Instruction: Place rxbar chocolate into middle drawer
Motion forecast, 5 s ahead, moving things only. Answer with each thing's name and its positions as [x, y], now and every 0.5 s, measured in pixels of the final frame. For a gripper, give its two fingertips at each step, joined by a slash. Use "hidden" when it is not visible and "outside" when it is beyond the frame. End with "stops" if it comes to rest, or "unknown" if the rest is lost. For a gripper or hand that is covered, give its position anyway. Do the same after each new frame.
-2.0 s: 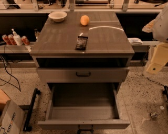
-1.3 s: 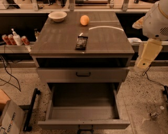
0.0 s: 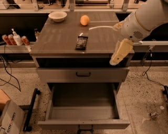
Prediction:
black rxbar chocolate bar: [82, 43] [82, 43] [82, 43] [82, 43] [82, 43] [82, 43] [82, 44] [81, 46] [81, 47] [85, 43] [89, 43]
robot gripper with yellow fingers: [112, 63]/[113, 28] [98, 61]/[101, 29] [89, 58]/[93, 29] [83, 55]/[87, 30] [80, 54]/[84, 31] [79, 53]/[83, 33] [78, 52]/[82, 35] [77, 50]/[80, 38] [78, 50]/[80, 40] [82, 48]/[84, 36] [86, 48]/[87, 35]

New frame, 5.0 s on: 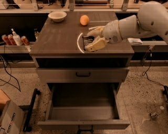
black rxbar chocolate bar: [89, 43] [87, 61] [82, 82] [79, 90] [78, 89] [78, 93] [80, 97] [85, 99] [90, 99] [88, 100] [86, 102]
robot gripper with yellow fingers: [86, 48]/[87, 35] [84, 67]/[85, 52] [78, 88]/[81, 72] [74, 95]/[78, 81] [74, 94]/[77, 80] [74, 99]/[77, 84] [76, 103]/[80, 89] [81, 104]/[84, 92] [87, 104]/[89, 93] [84, 105]/[87, 94] [83, 106]/[86, 96]

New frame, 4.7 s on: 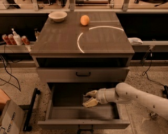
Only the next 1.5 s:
black rxbar chocolate bar: [87, 101] [86, 103] [85, 104] [84, 105]
robot gripper with yellow fingers: [84, 105]/[86, 94] [83, 106]/[85, 96] [81, 107]/[85, 98] [81, 108]/[84, 99]

